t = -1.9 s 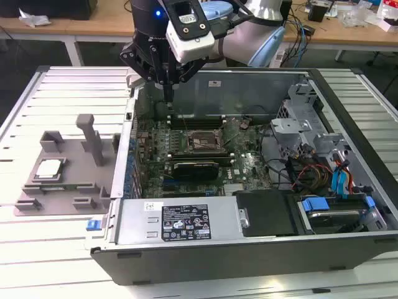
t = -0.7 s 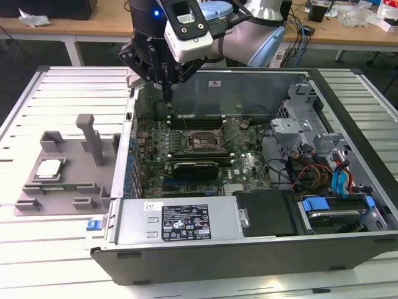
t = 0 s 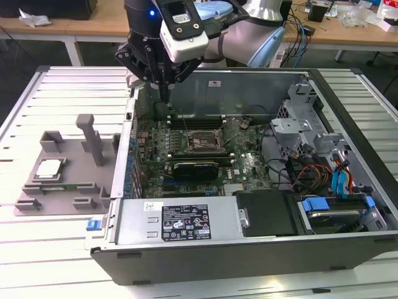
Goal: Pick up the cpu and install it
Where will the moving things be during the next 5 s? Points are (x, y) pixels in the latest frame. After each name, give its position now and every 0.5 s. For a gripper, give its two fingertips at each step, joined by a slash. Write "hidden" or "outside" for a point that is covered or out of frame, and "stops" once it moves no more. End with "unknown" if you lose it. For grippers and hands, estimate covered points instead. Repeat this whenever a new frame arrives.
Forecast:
gripper: (167, 102)/(166, 102) (162, 103)/(162, 103) (158, 103)/(158, 103) (154, 103)/(153, 103) (151, 103)/(151, 103) (148, 103)/(148, 103) (145, 103)/(145, 103) (140, 103)/(140, 103) (137, 103)/(137, 103) (133, 103)/(133, 103) (131, 103)/(131, 103)

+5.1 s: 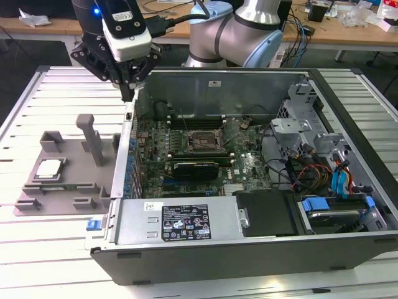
gripper: (131, 103)/(130, 103) (126, 102)/(126, 102) (121, 102)/(120, 102) (116, 102)/(116, 102) (112, 102)/(112, 102) (108, 102)/(108, 102) (102, 102)/(101, 102) (95, 102)/(95, 102) (89, 102)/(89, 102) (86, 102)/(86, 102) (82, 102)/(82, 102)

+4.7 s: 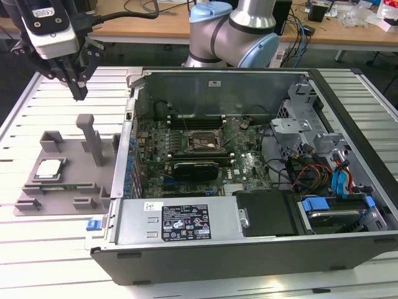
gripper: (85, 102)/(85, 102) (80, 102)/(80, 102) (74, 102)/(74, 102) (70, 102)/(69, 102) (65, 103)/(65, 103) (60, 103)/(59, 103) (53, 104)/(52, 104) (48, 107)/(47, 107) (46, 110)/(45, 110) (43, 114)/(43, 114) (42, 117)/(41, 117)

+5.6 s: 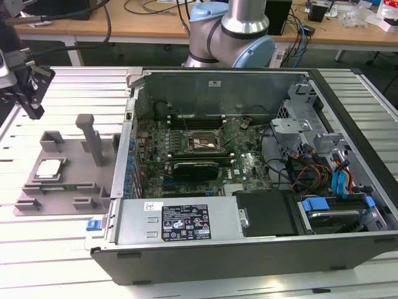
gripper: (42, 121)/(42, 121) (42, 125)/(42, 125) (43, 126)/(43, 126) (43, 126)/(43, 126) (43, 126)/(43, 126) (43, 126)/(42, 126) (41, 127)/(41, 127) (39, 128)/(39, 128) (38, 129)/(38, 129) (38, 130)/(37, 130) (37, 132)/(36, 132)

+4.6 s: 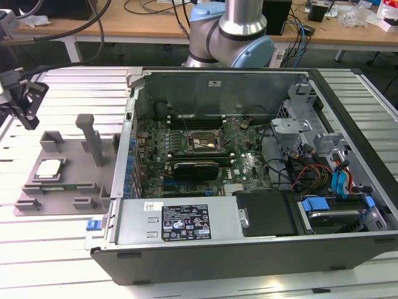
gripper: (37, 131)/(37, 131) (36, 132)/(36, 132) (36, 133)/(36, 133) (35, 134)/(35, 134) (36, 137)/(35, 137) (36, 140)/(36, 140) (37, 142)/(36, 142) (37, 143)/(36, 143) (38, 146)/(37, 146) (38, 148)/(38, 148) (39, 151)/(38, 151)

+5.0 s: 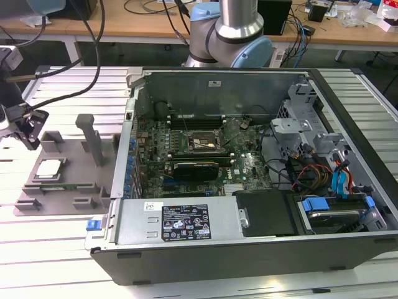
gripper: (39, 151)/(38, 151) (39, 153)/(39, 153) (40, 155)/(40, 155) (41, 157)/(41, 157) (42, 158)/(41, 158) (42, 159)/(42, 159) (44, 160)/(43, 160) (47, 162)/(46, 162) (49, 165)/(49, 165) (50, 167)/(49, 167) (51, 169)/(51, 169)

